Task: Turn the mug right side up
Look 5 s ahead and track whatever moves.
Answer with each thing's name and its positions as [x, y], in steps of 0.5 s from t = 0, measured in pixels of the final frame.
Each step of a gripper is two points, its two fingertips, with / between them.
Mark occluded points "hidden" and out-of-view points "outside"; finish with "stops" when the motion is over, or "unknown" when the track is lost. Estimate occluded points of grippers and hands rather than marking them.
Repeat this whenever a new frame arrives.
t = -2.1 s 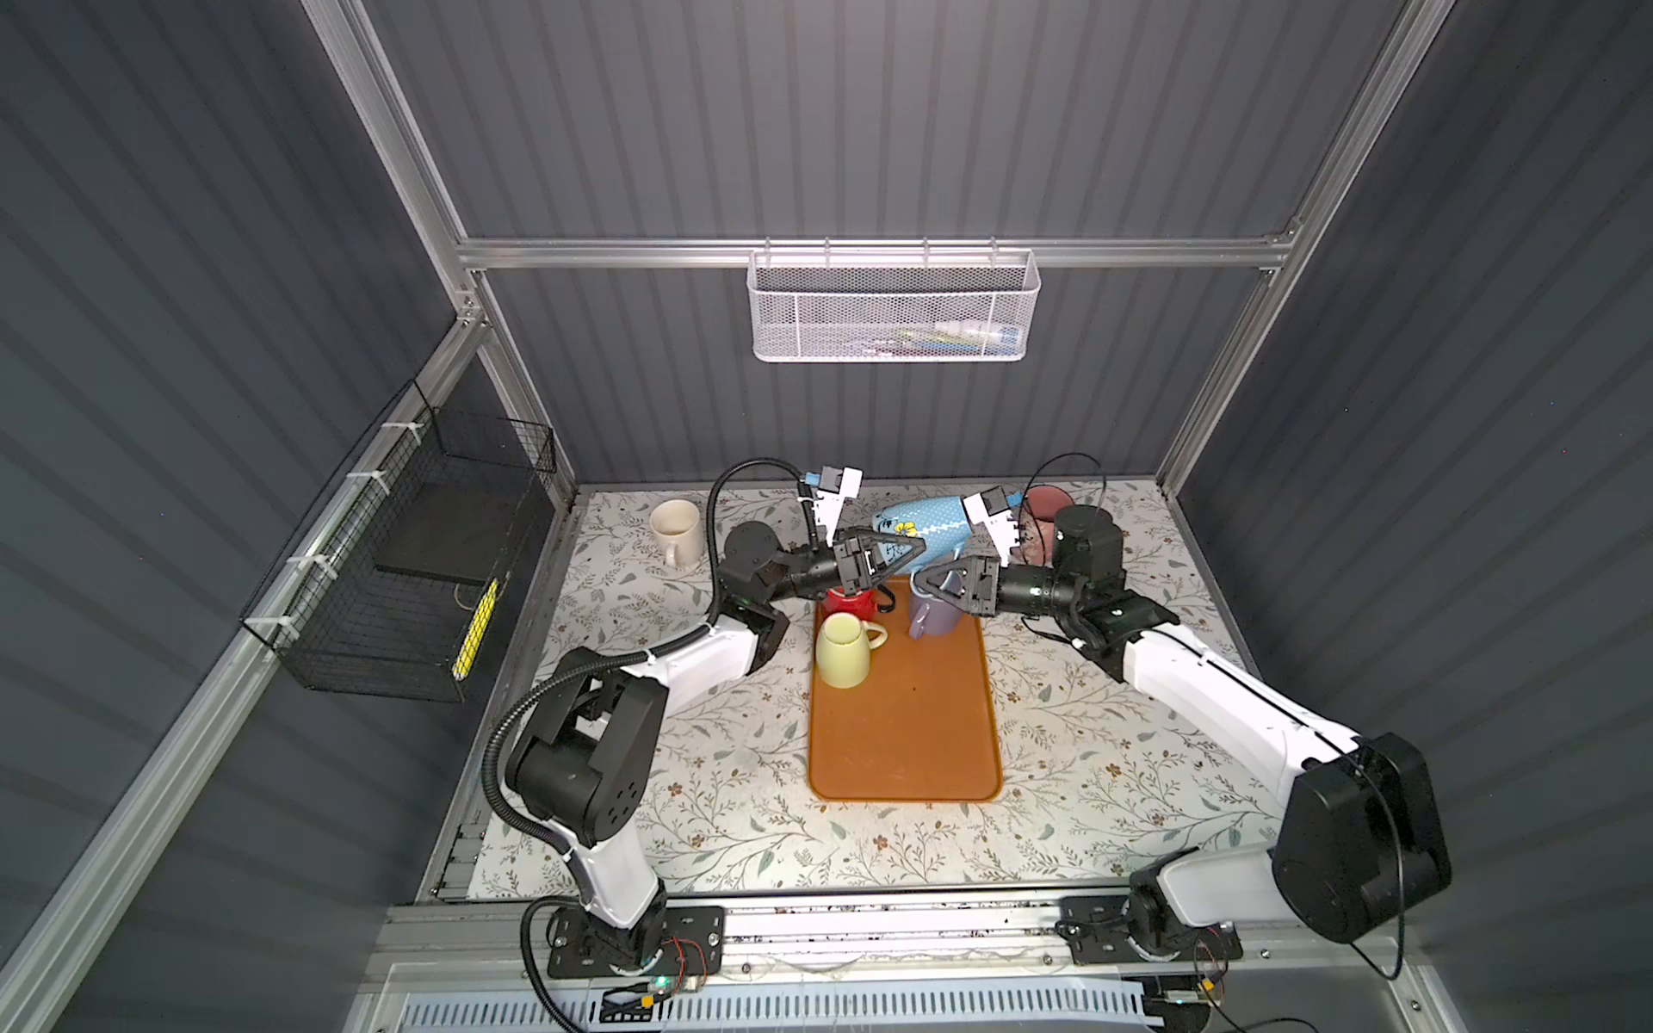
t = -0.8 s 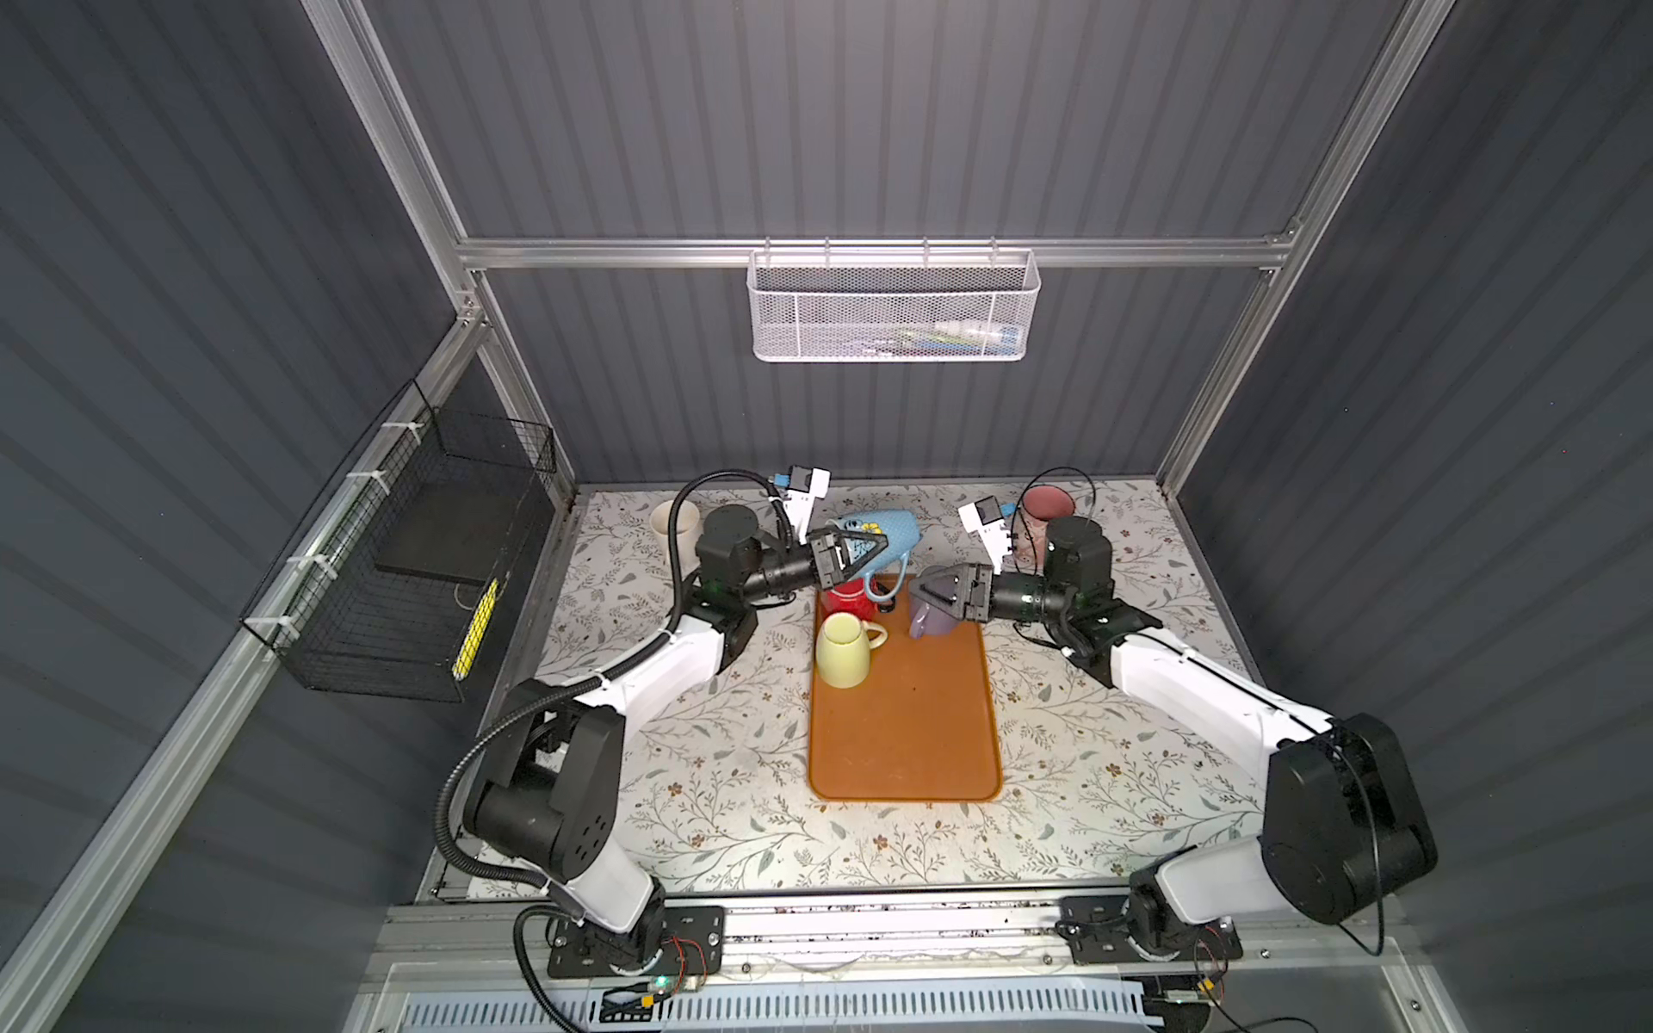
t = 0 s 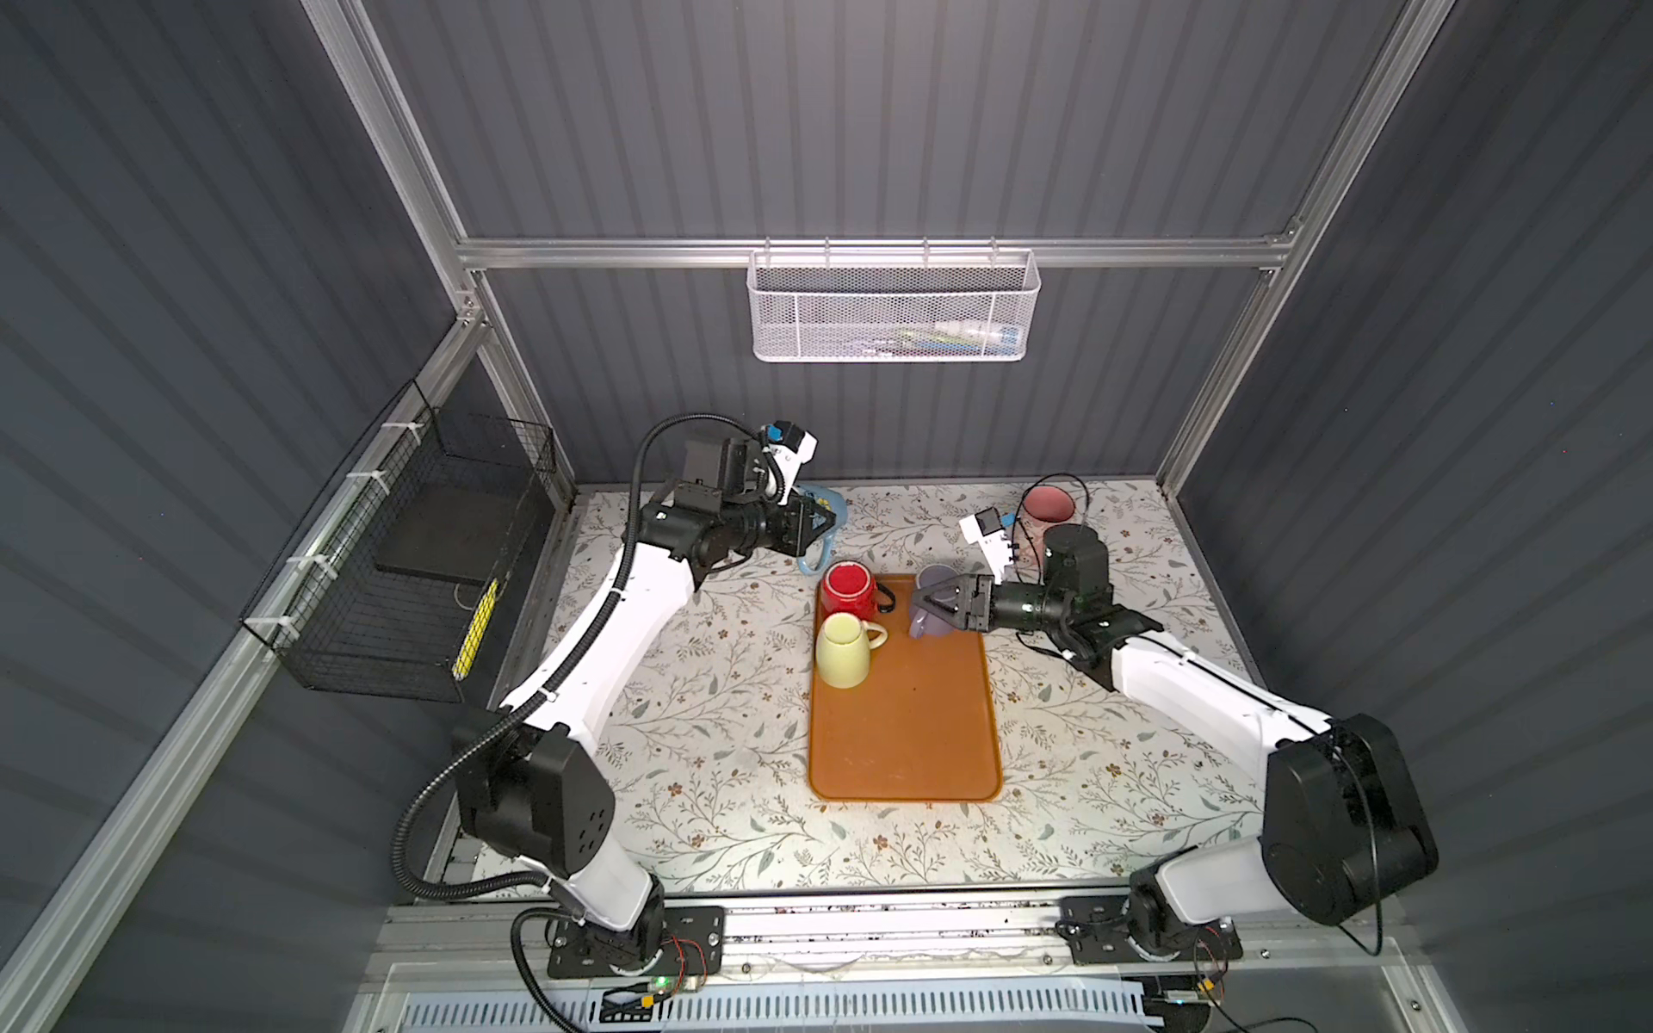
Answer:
blue mug: [814, 519] [780, 519] [754, 520] [741, 523] stops
robot's left gripper: [827, 518]/[831, 519] [794, 522]/[797, 523] [770, 526]/[774, 528] [756, 535]/[759, 537] [757, 530]/[760, 532] [753, 539]/[757, 541] [753, 538]/[757, 539] [753, 541]/[757, 542] [752, 545]/[756, 546] [743, 538]/[762, 545] [741, 529]/[761, 537]

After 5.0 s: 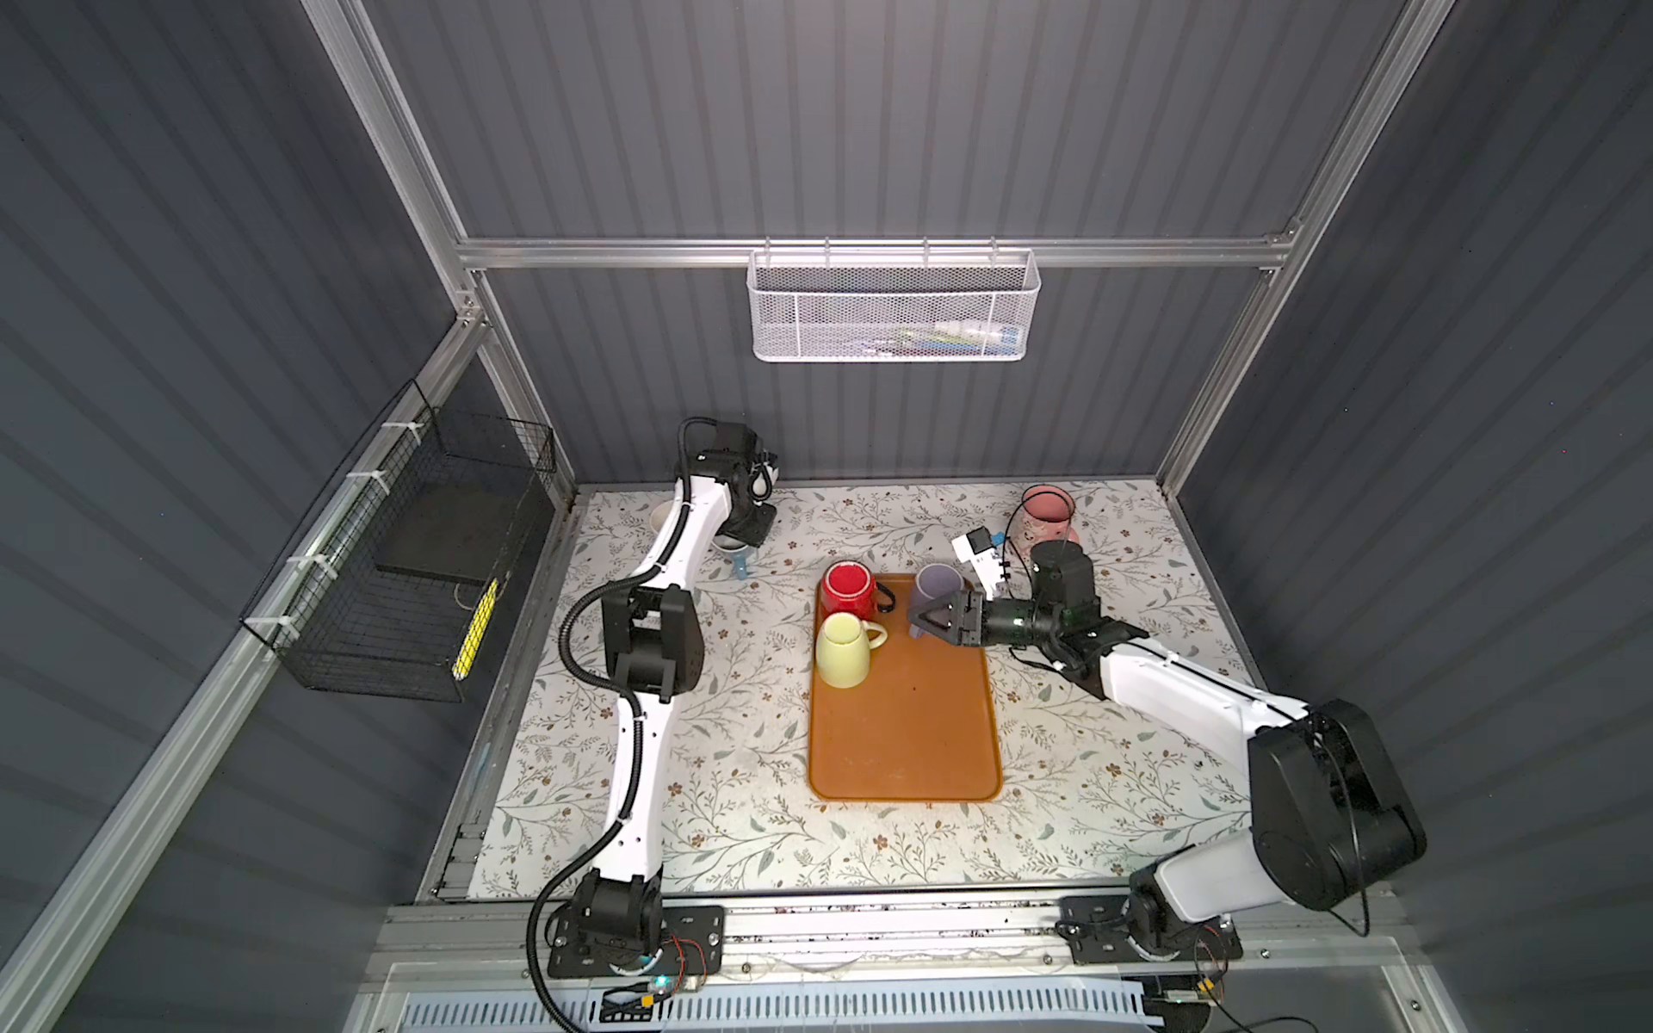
robot's left gripper: [741, 529]/[761, 537] [741, 522]/[761, 531] [740, 520]/[760, 529] [738, 469]/[762, 481] [742, 500]/[769, 511] [763, 588]/[785, 596] [764, 590]/[786, 598] [766, 592]/[786, 599] [767, 595]/[787, 601] [761, 644]/[781, 645] [808, 679]/[815, 680]
robot's right gripper: [909, 616]/[918, 617] [909, 617]/[918, 617] [908, 619]/[917, 619] [892, 625]/[909, 621] [903, 607]/[922, 601] [885, 608]/[903, 599] [874, 612]/[892, 602] [878, 643]/[895, 632] [878, 685]/[895, 676] [871, 700]/[890, 696] [921, 651]/[939, 650]

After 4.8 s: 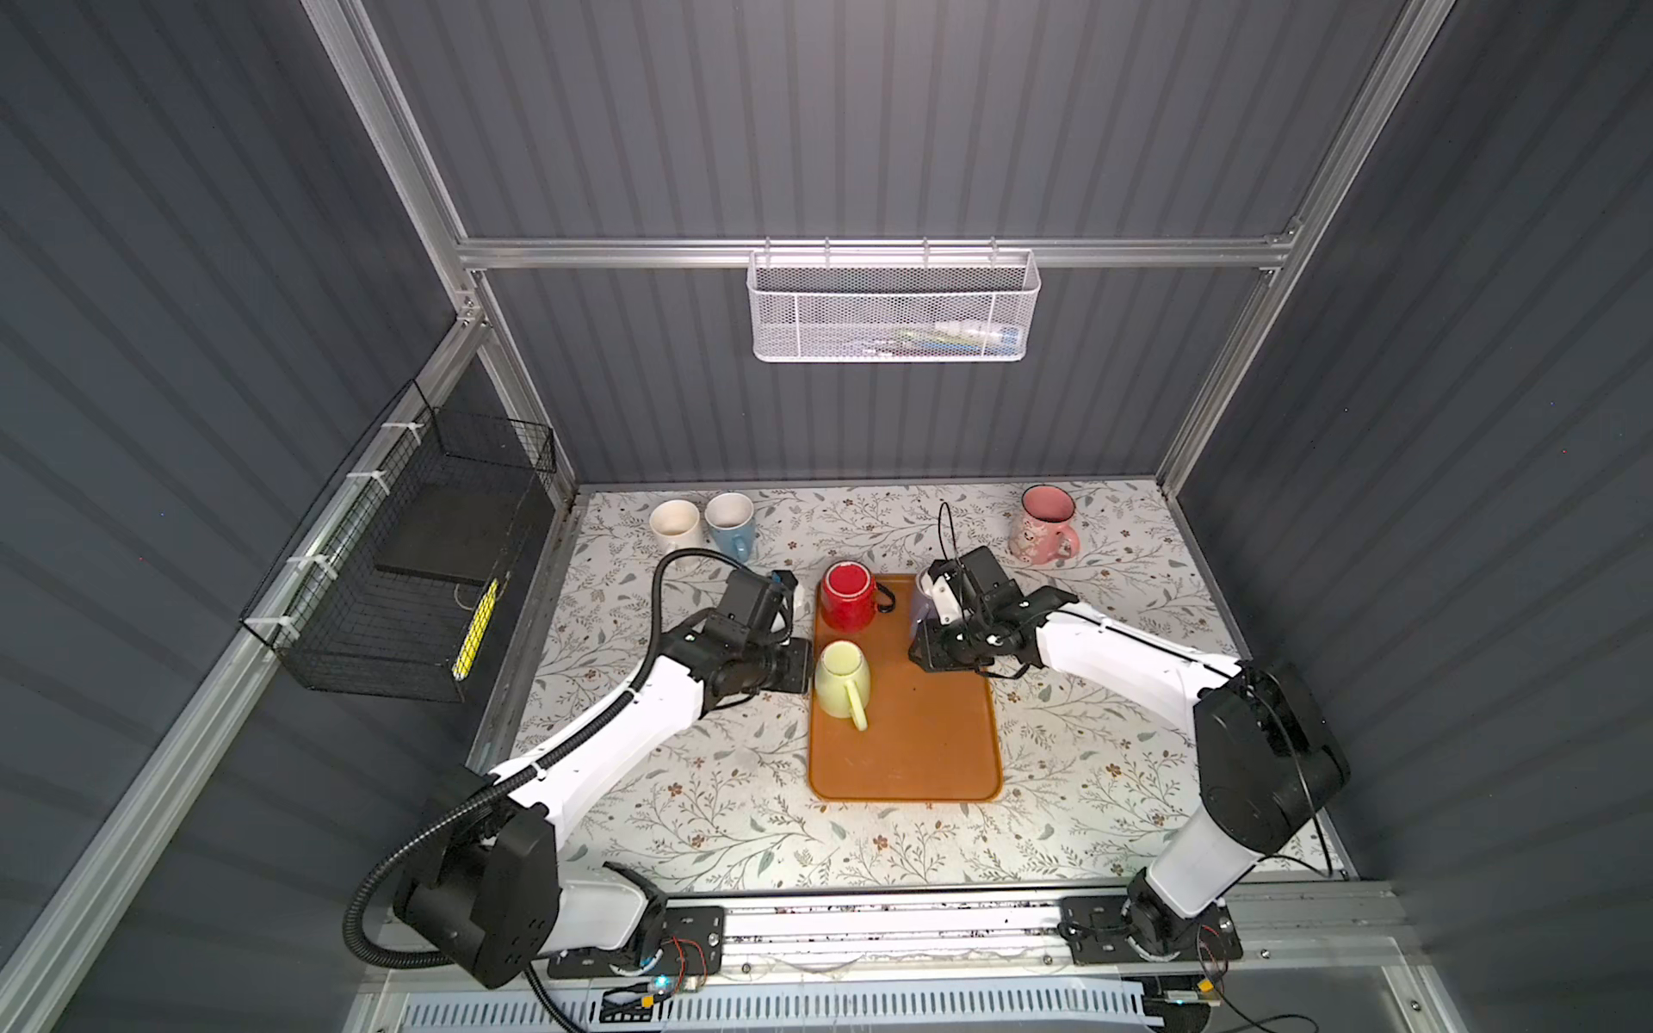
light green mug: [842, 679] [844, 679] [861, 670] [865, 667] stops
robot's left gripper: [800, 663]/[811, 664] [817, 672]/[822, 673] [831, 668]/[837, 669] [824, 666]/[844, 671] [837, 694]/[862, 705] [840, 702]/[866, 713] [836, 703]/[864, 714] [843, 693]/[873, 702] [849, 692]/[880, 698] stops
robot's right gripper: [910, 655]/[928, 654] [923, 657]/[940, 655] [930, 653]/[947, 650] [936, 654]/[955, 650] [936, 653]/[955, 649] [946, 652]/[965, 648] stops

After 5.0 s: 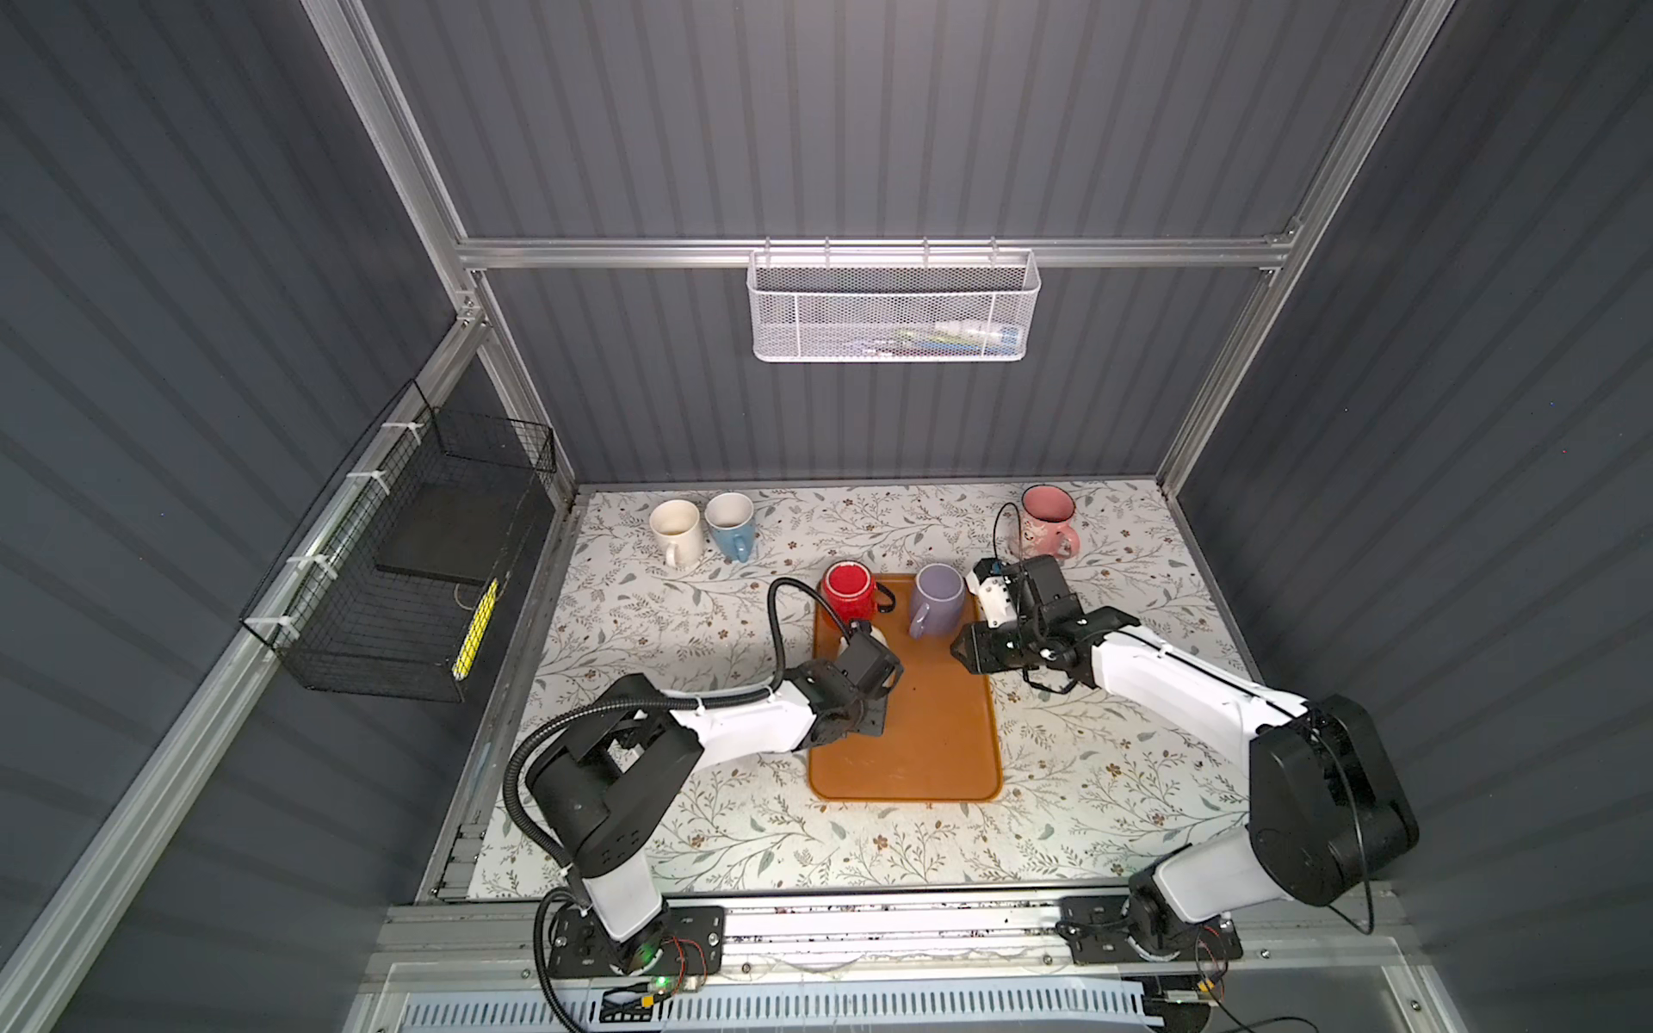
light green mug: [870, 659] [870, 659] [879, 644] [883, 605] [903, 583] [938, 571] [951, 567] [959, 557] stops
robot's left gripper: [857, 699]/[872, 702] [856, 700]/[863, 702] [867, 682]/[874, 684] [869, 642]/[876, 644] [891, 634]/[897, 636] [931, 611]/[936, 613] [945, 612]/[949, 613] [956, 600]/[959, 601] stops
robot's right gripper: [953, 649]/[973, 647] [953, 649]/[973, 647] [973, 648]/[991, 649] [987, 644]/[1003, 647] [993, 628]/[1002, 631] [990, 600]/[990, 599] [982, 590]/[979, 587] [971, 576]/[967, 572] [962, 567]/[959, 564] stops

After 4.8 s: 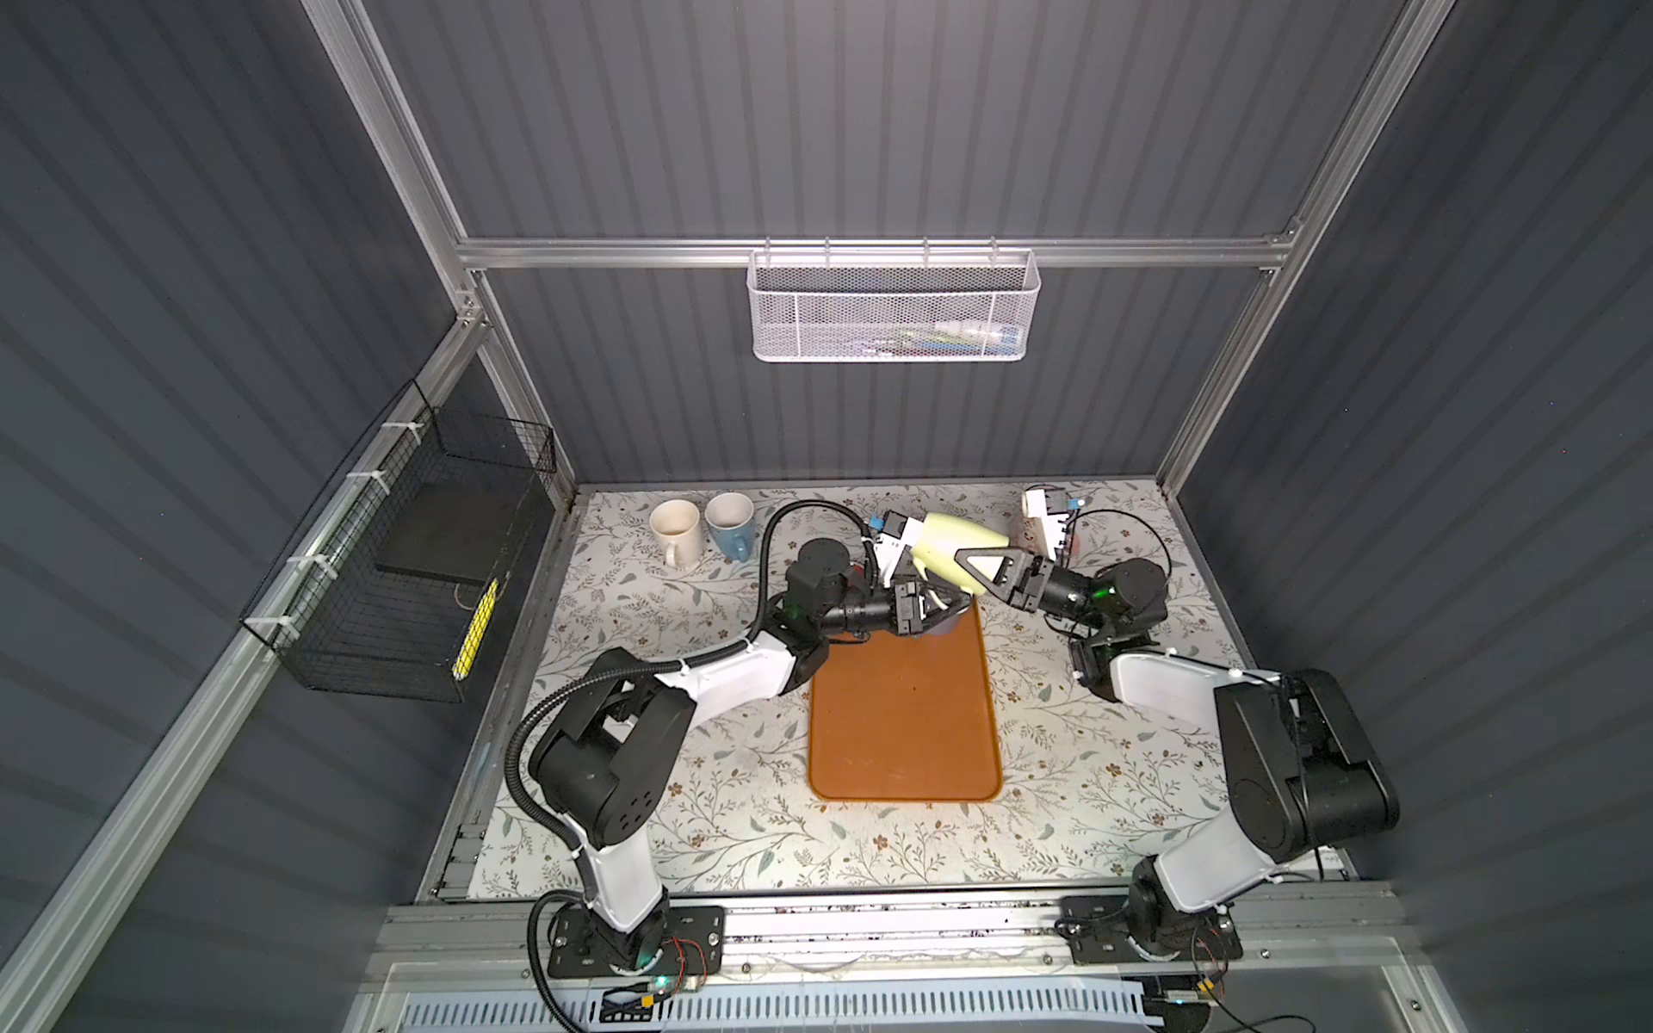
light green mug: [961, 553] [972, 577] [984, 600] [1028, 591] [1069, 628] [1101, 584] [1114, 556] [1115, 539] [1110, 533] stops
robot's left gripper: [965, 598]/[971, 599] [952, 616]/[965, 618] [935, 608]/[957, 616] [898, 597]/[928, 610] [871, 591]/[902, 606] [849, 601]/[880, 614] [841, 609]/[872, 622] [832, 614]/[865, 627] stops
robot's right gripper: [956, 558]/[955, 557] [952, 573]/[952, 574] [968, 600]/[970, 601] [1016, 585]/[1018, 586] [1044, 623]/[1048, 623] [1076, 591]/[1080, 591] [1098, 565]/[1102, 565] [1097, 549]/[1101, 549] [1089, 543]/[1092, 542] [1080, 543]/[1083, 542] [1071, 535]/[1082, 533]

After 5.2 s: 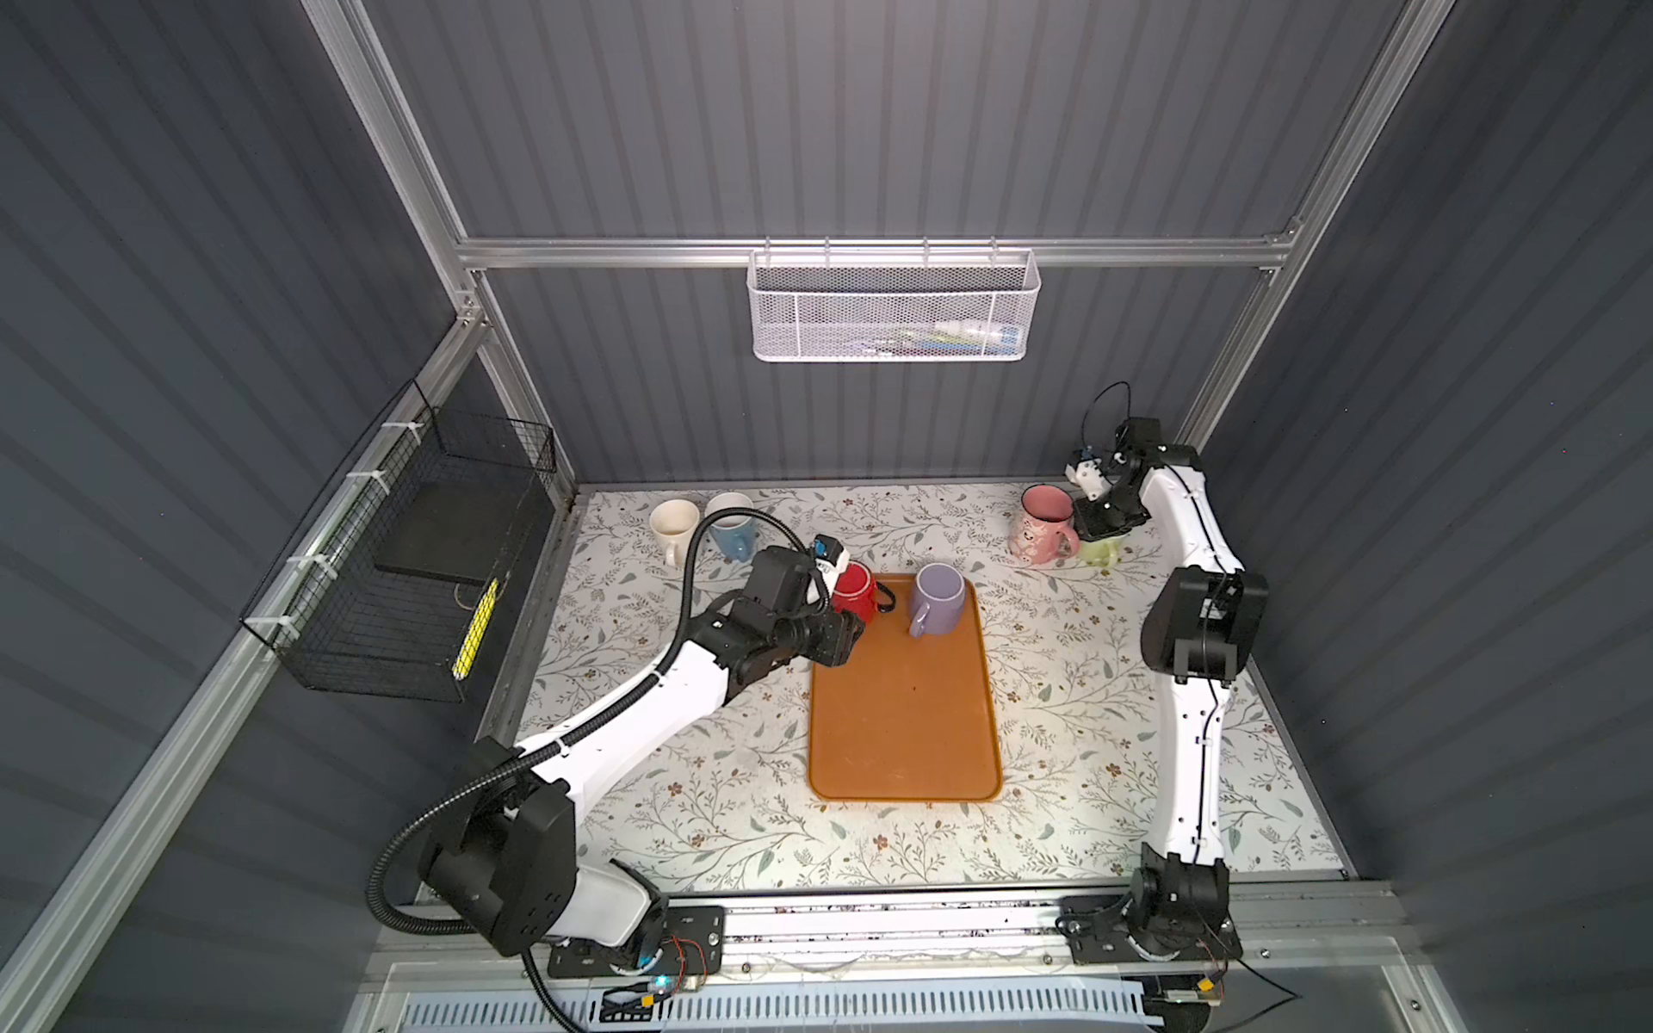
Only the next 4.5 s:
robot's left gripper: [829, 615]/[861, 627] [827, 612]/[860, 624] [826, 620]/[858, 633] [807, 607]/[841, 618] [779, 596]/[814, 602] stops
robot's right gripper: [1072, 535]/[1084, 532] [1081, 511]/[1097, 507] [1084, 489]/[1106, 487] [1019, 545]/[1054, 547] [946, 603]/[984, 613] [919, 622]/[955, 636] [908, 617]/[944, 630] [929, 632]/[965, 640] [918, 629]/[951, 630] [949, 634]/[984, 633]

